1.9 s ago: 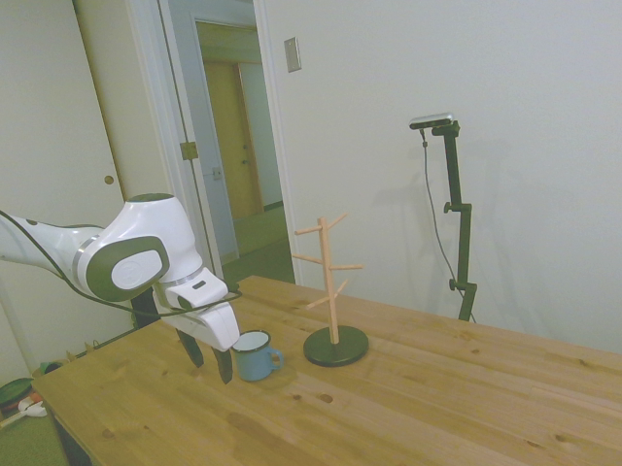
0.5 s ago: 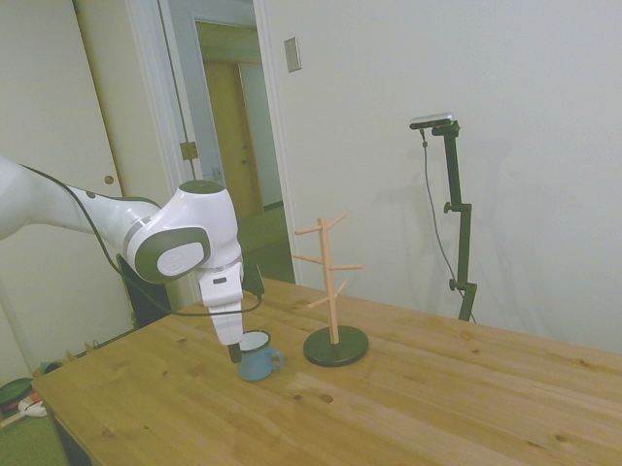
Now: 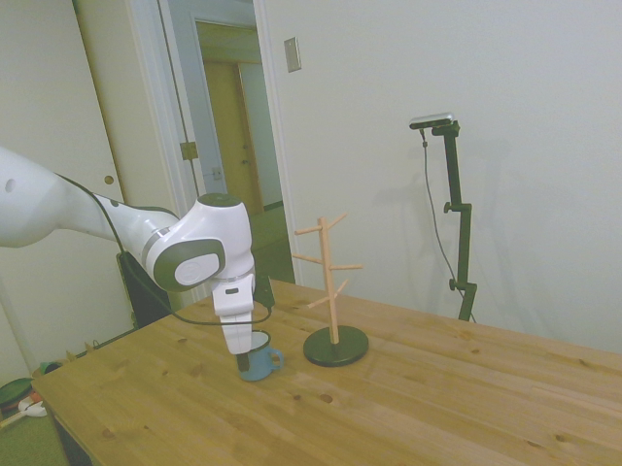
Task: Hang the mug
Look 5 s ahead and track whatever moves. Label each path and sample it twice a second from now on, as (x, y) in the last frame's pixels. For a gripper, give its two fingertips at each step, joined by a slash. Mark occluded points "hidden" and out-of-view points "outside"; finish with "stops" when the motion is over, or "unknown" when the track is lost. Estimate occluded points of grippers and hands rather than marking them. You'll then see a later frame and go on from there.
blue mug: (256, 355) (256, 355) (256, 355) (256, 355) (255, 355) (249, 356) (243, 350) (236, 334) (238, 312) (239, 292) (239, 271)
gripper: (245, 365)/(241, 336) (245, 370)/(243, 342) (248, 373)/(245, 345) (248, 373)/(245, 347) (247, 367)/(245, 353) (246, 364)/(246, 363) (247, 358)/(247, 358) (238, 339)/(238, 339) (247, 326)/(247, 326) (258, 297)/(258, 297) (255, 272)/(255, 272)

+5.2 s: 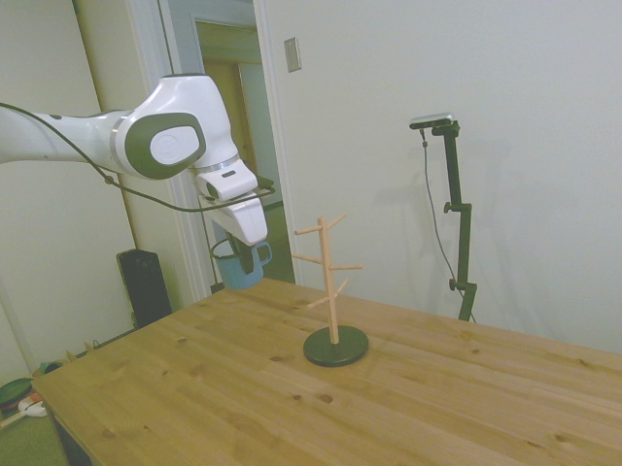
blue mug: (239, 263) (254, 275) (304, 277) (327, 265) (347, 257) (355, 262) (355, 266) (345, 267) (341, 270) (347, 269) (347, 270)
gripper: (250, 268)/(250, 268) (263, 280)/(263, 280) (315, 285)/(315, 285) (345, 262)/(345, 262) (360, 263)/(360, 263) (374, 269)/(374, 269) (370, 272)/(370, 272) (358, 272)/(358, 272) (356, 275)/(356, 275) (361, 271)/(361, 271) (362, 272)/(362, 272)

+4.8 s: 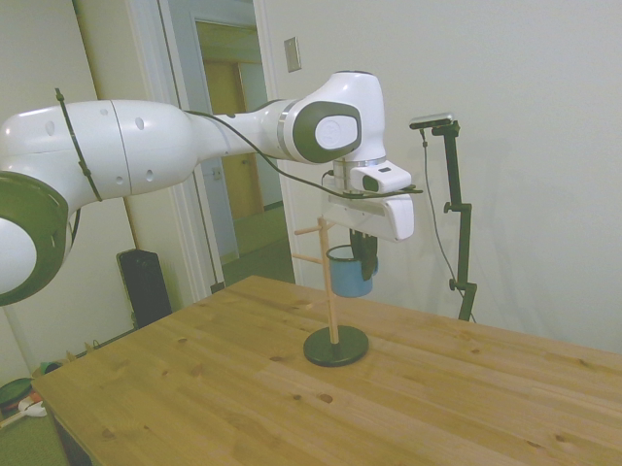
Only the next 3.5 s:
blue mug: (351, 271) (342, 269) (343, 267) (346, 271) (337, 273) (331, 273) (338, 279) (353, 288)
gripper: (366, 275)/(366, 275) (358, 272)/(358, 271) (359, 270)/(359, 270) (362, 275)/(362, 275) (354, 275)/(354, 275) (345, 274)/(345, 274) (346, 274)/(343, 273) (367, 269)/(346, 262)

